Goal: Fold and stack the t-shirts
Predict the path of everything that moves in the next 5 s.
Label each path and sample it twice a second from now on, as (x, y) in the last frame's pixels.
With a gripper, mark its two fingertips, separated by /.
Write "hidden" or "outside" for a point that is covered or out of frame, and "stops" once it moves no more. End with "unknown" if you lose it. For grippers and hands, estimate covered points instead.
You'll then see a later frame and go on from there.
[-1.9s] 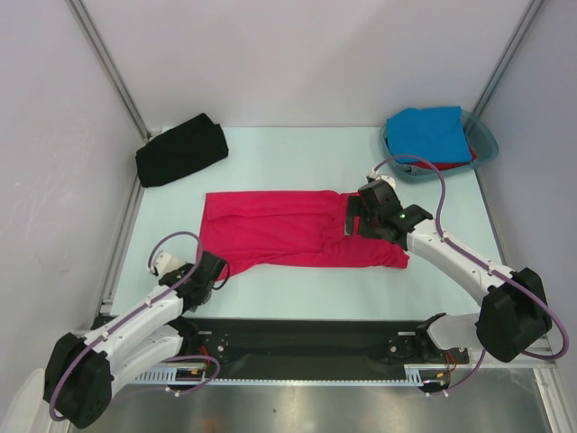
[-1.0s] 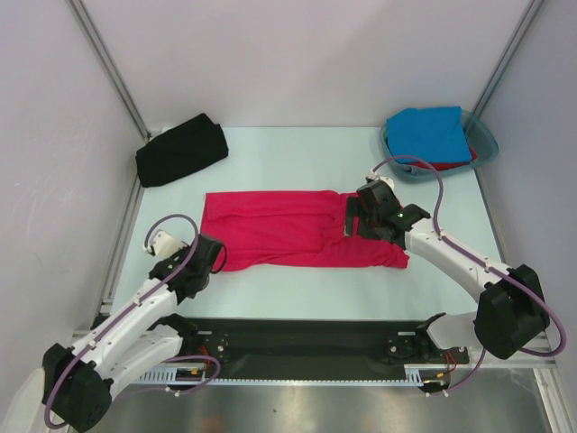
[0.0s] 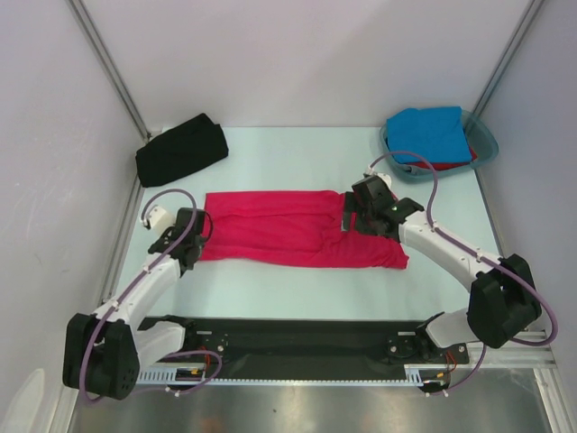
pink-red t-shirt: (301, 228) (300, 228) (300, 228) (300, 228) (300, 227) (297, 223) (294, 217) (292, 216) (296, 235) stops
robot's left gripper: (190, 243)/(190, 243) (184, 248)/(205, 228) (199, 227)/(223, 211) (237, 203)/(260, 194) (239, 206)/(262, 199) (238, 215)/(263, 207) (238, 229)/(264, 221) (249, 259)/(276, 251) (280, 300)/(309, 296) (271, 270)/(304, 269) (244, 206)/(272, 201)
robot's right gripper: (346, 225)/(374, 229) (347, 224)/(376, 228) (354, 224)/(382, 229) (354, 235)/(369, 239) (354, 236)/(366, 239) (351, 217)/(363, 220) (343, 191)/(356, 193) (322, 178)/(339, 178) (300, 181)/(318, 175) (309, 174)/(328, 167) (337, 150)/(358, 155)

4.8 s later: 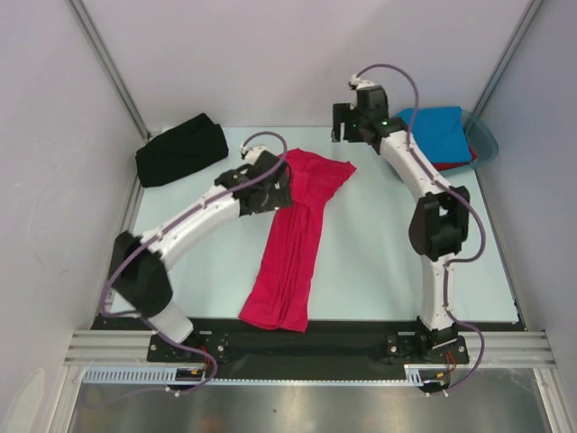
robot's left gripper: (252, 208)/(283, 202) (253, 214)/(279, 210) (258, 212)/(285, 207) (263, 218)/(288, 211) (264, 218)/(289, 211) (255, 200)/(279, 190) (273, 162)/(284, 147) (278, 175)/(289, 160) (283, 173)/(293, 160) (288, 168)/(291, 165) (292, 157)/(292, 157)
robot's right gripper: (332, 136)/(355, 136) (334, 199)/(351, 207) (325, 199)/(338, 209) (316, 211)/(319, 214) (337, 215)/(339, 216) (346, 191)/(359, 198) (347, 166)/(357, 175) (341, 160)/(350, 170) (339, 162)/(348, 172) (335, 170)/(335, 170) (335, 162)/(335, 162)

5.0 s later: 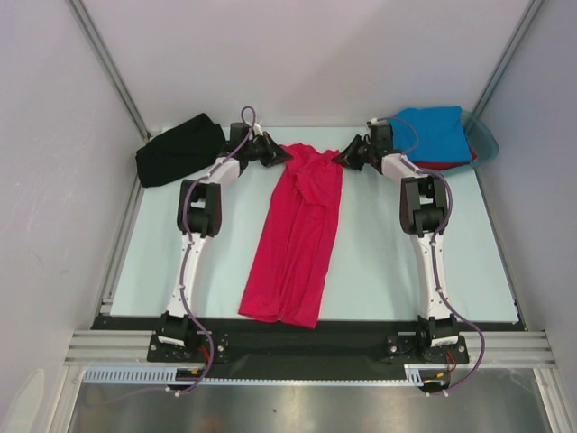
pink-red t-shirt: (298, 235) (303, 212) stops
robot's left gripper: (292, 157)/(292, 157) (268, 148)/(270, 146) (263, 153)/(274, 140) (256, 168)/(271, 155) (268, 187)/(277, 173) (272, 189)/(277, 177) (277, 194)/(279, 187) (278, 195)/(279, 193) (272, 198)/(272, 198) (261, 196)/(268, 188) (251, 208)/(265, 193)
robot's right gripper: (335, 162)/(335, 162) (344, 136)/(345, 137) (339, 139)/(351, 146) (351, 139)/(368, 146) (349, 173)/(360, 182) (342, 179)/(350, 188) (336, 183)/(340, 188) (340, 186)/(340, 186) (343, 190)/(343, 190) (339, 187)/(344, 191) (345, 198)/(356, 204)

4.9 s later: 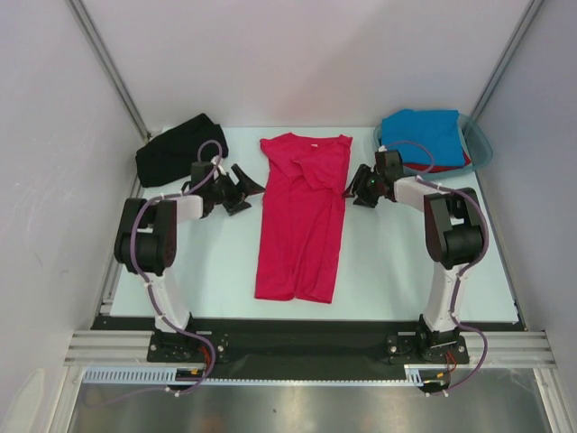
pink-red t-shirt: (303, 216) (303, 216) (303, 216) (304, 220) (304, 222) (304, 222) (304, 222) (304, 224) stops
robot's left gripper: (251, 204)/(265, 190) (259, 233)/(273, 220) (268, 242)/(273, 237) (267, 250)/(267, 250) (260, 255)/(269, 247) (254, 272)/(267, 263) (262, 289)/(271, 281) (268, 293)/(268, 293) (262, 296)/(263, 296) (261, 294)/(273, 286) (255, 287)/(269, 279)
robot's right gripper: (343, 196)/(354, 202) (343, 226)/(354, 233) (325, 240)/(329, 244) (338, 249)/(338, 250) (338, 245)/(347, 250) (347, 262)/(361, 270) (335, 280)/(345, 289) (338, 293)/(338, 293) (356, 291)/(356, 291) (346, 278)/(355, 281) (333, 285)/(339, 285)

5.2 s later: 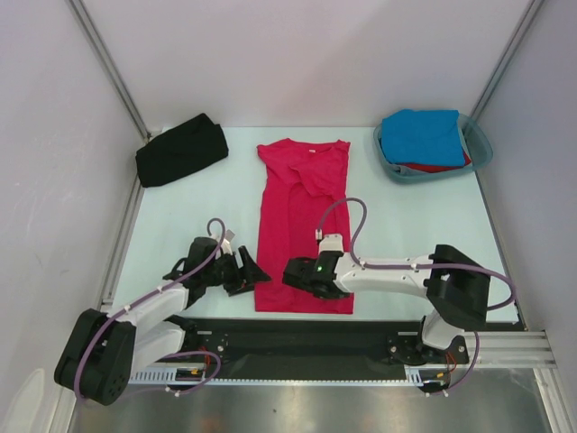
robot's left gripper: (254, 287)/(269, 278) (250, 284)/(266, 275) (249, 284)/(265, 275) (249, 284)/(266, 275) (249, 284)/(266, 275) (247, 285)/(264, 276) (251, 272)/(270, 263) (290, 240)/(305, 234) (293, 234)/(311, 229) (297, 242)/(314, 236) (297, 244)/(314, 237)
robot's right gripper: (331, 289)/(341, 288) (321, 293)/(333, 293) (326, 300)/(336, 300) (332, 302)/(332, 302) (331, 314)/(331, 314) (319, 301)/(342, 301) (352, 229)/(373, 234) (332, 216)/(343, 217) (320, 213)/(330, 214) (332, 218)/(333, 218) (345, 202)/(345, 202)

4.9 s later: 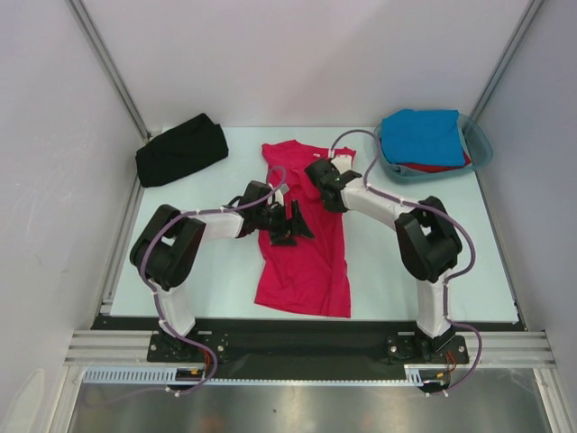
robot's left gripper: (297, 244)/(314, 237) (299, 245)/(315, 238) (299, 245)/(315, 239) (282, 246)/(301, 238) (271, 243)/(291, 234) (268, 247)/(288, 238) (268, 247)/(288, 238) (269, 247)/(289, 238) (270, 250)/(289, 240) (273, 253)/(291, 243) (277, 254)/(294, 245)
robot's right gripper: (342, 206)/(342, 206) (355, 198)/(360, 198) (345, 224)/(351, 224) (327, 271)/(334, 270) (323, 298)/(331, 297) (323, 299)/(330, 299) (327, 297)/(327, 297) (320, 287)/(320, 287) (314, 292)/(314, 292) (319, 312)/(319, 312) (334, 303)/(334, 303)

